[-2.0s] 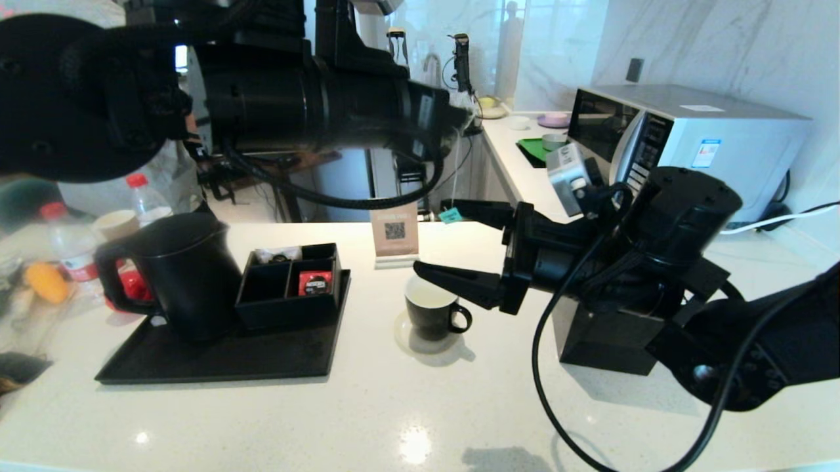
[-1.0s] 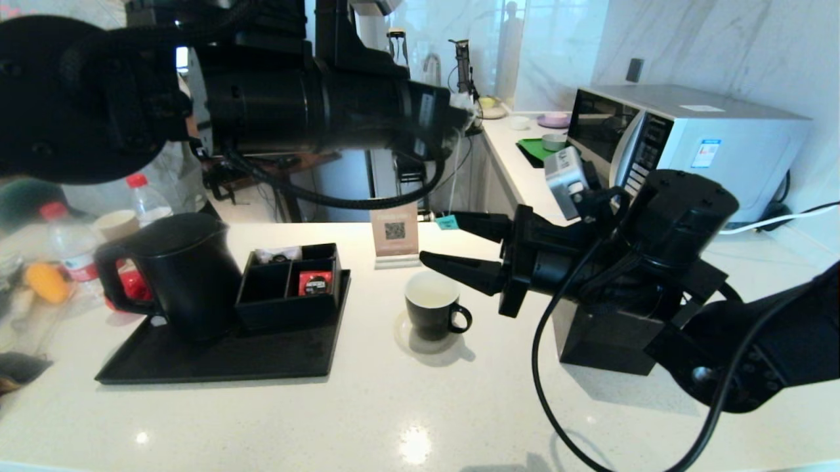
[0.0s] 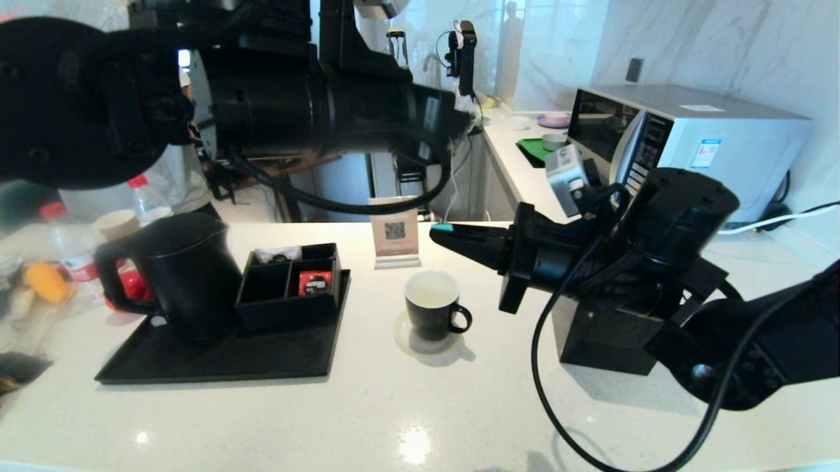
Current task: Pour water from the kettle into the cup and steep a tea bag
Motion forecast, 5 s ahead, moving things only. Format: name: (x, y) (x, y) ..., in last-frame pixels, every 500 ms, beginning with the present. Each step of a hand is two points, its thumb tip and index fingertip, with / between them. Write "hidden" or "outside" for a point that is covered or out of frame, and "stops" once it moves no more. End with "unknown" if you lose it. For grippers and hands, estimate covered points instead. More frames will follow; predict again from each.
tea bag with green tag: (466, 113) (475, 106) (487, 119) (480, 141) (473, 162) (474, 239) (476, 282) (477, 288) (479, 294) (473, 286) (467, 264)
robot's left gripper: (457, 111) (467, 107) (480, 124) (472, 152) (468, 174) (464, 188) (461, 198) (429, 225) (384, 247) (362, 275) (323, 301)
robot's right gripper: (454, 232) (474, 205) (490, 173) (490, 150) (492, 143) (493, 141) (494, 143) (493, 144) (494, 151) (494, 153) (492, 161)

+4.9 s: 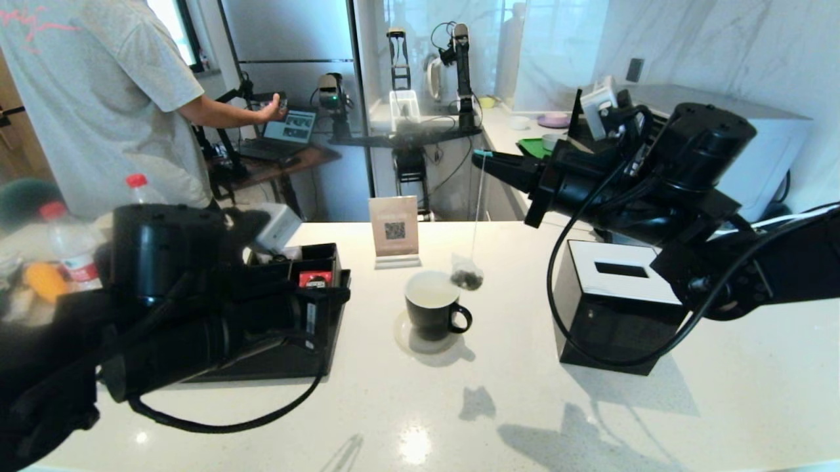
tea bag with green tag: (466, 273) (472, 247) (479, 285) (471, 231) (462, 234) (463, 252) (467, 280) (446, 276) (418, 263) (426, 297) (429, 305)
hand on the right: (276, 94)/(285, 105) (267, 85)/(278, 95) (267, 95)/(278, 107) (262, 83)/(275, 92) (260, 89)/(272, 99) (264, 98)/(273, 107) (274, 110)/(278, 118) (280, 115)/(284, 124) (284, 116)/(290, 125) stops
robot's left gripper: (338, 295) (266, 317) (181, 387) (127, 462) outside outside stops
robot's right gripper: (493, 159) (493, 158) (494, 154) (491, 160) (486, 168) (483, 173) (479, 173) (456, 171) (436, 204) (435, 232) (440, 277)

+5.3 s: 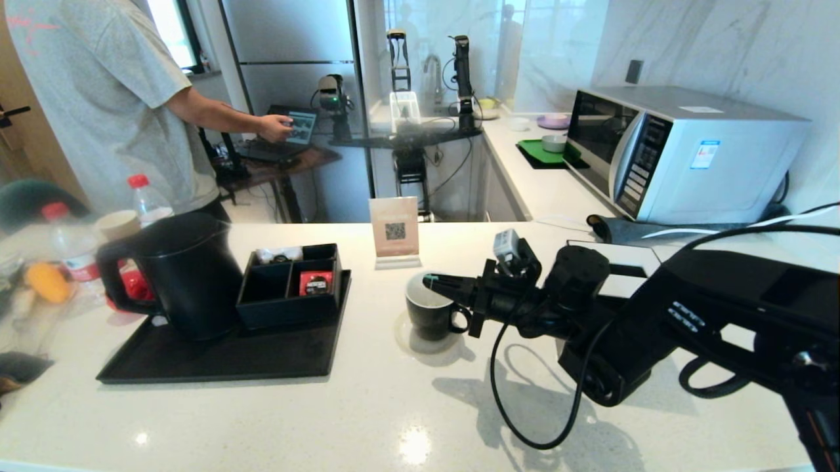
tea bag with green tag: hidden (432, 305) (434, 301) (436, 296) (434, 295) (431, 295) (431, 293) (433, 290) (434, 287) (434, 300) (434, 305)
hand on the right: (289, 118)/(294, 127) (283, 111)/(292, 115) (279, 107)/(287, 108) (280, 103)/(289, 106) (287, 102)/(297, 106) (294, 101)/(306, 105) (296, 99)/(308, 102) (294, 95)/(308, 99) (293, 91)/(307, 95) (292, 89)/(306, 92) (288, 86)/(303, 89)
robot's right gripper: (440, 279) (445, 256) (456, 232) (447, 221) (442, 210) (441, 205) (445, 247) (441, 209) (444, 192) (448, 240) (445, 250)

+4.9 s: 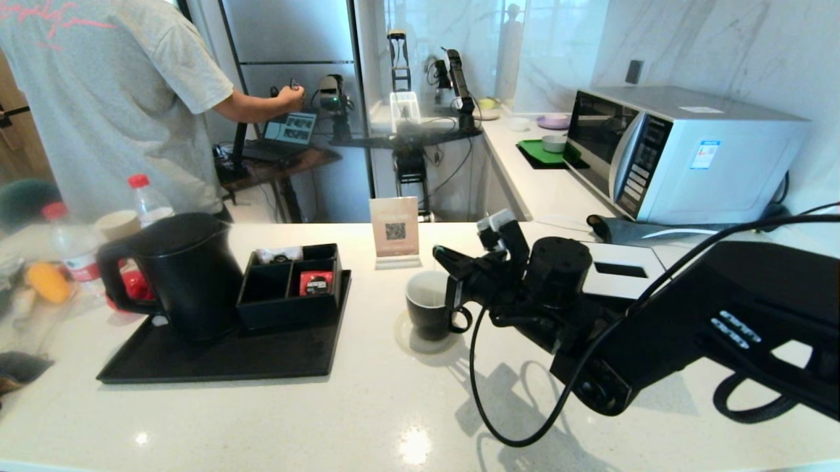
tea bag with green tag: (434, 305) (433, 299) (434, 294) (449, 290) (449, 286) (456, 283) (465, 283) (473, 284) (486, 265) (552, 239) (590, 240)
hand on the right: (289, 87)/(303, 89) (286, 85)/(300, 87) (285, 84)/(299, 87) (285, 89)/(299, 94) (269, 104)/(280, 110) (254, 110)/(263, 119) (245, 118)/(253, 126) (241, 121)/(249, 128) (243, 122)/(250, 132) (245, 126)/(252, 138) (244, 127)/(251, 140)
robot's right gripper: (445, 253) (448, 226) (452, 215) (467, 202) (476, 204) (478, 196) (485, 196) (490, 197) (513, 170) (589, 131) (658, 143)

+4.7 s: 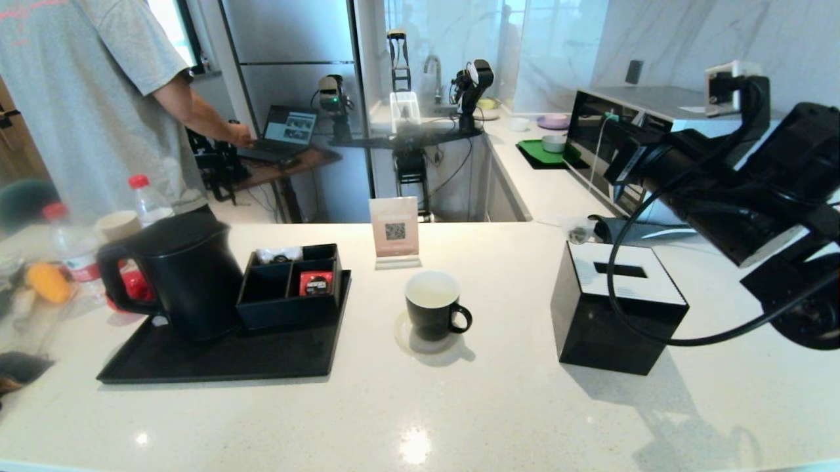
tea bag with green tag: (580, 231) (595, 245) (611, 259) (621, 267) (629, 270) stops
hand on the right: (245, 127)/(252, 140) (244, 127)/(250, 140) (242, 127)/(248, 139) (243, 128)/(249, 140) (247, 130)/(252, 142) (237, 135)/(243, 146) (223, 177)/(223, 191) (211, 203)/(206, 216) (203, 204)/(201, 218) (229, 164)/(231, 179) (240, 132)/(244, 145)
robot's right gripper: (617, 127) (667, 155) (670, 172) (670, 175) (665, 228) (657, 240) (654, 252) (654, 246) (650, 236) (664, 232) (687, 232)

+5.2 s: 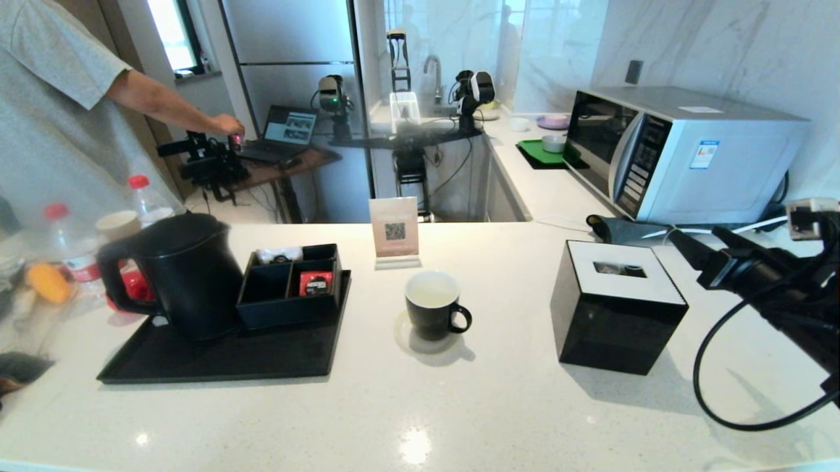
hand on the right: (238, 125)/(243, 136) (239, 123)/(243, 137) (217, 174)/(215, 187) (209, 207)/(204, 220) (224, 207)/(219, 221) (240, 207)/(234, 221) (233, 217)/(227, 229) (231, 205)/(225, 220) (230, 191)/(224, 206) (222, 188)/(216, 203) (213, 190)/(207, 204)
robot's right gripper: (708, 241) (737, 269) (734, 306) (734, 330) (736, 354) (736, 355) (775, 259) (760, 175) (668, 208) (638, 228) (636, 246)

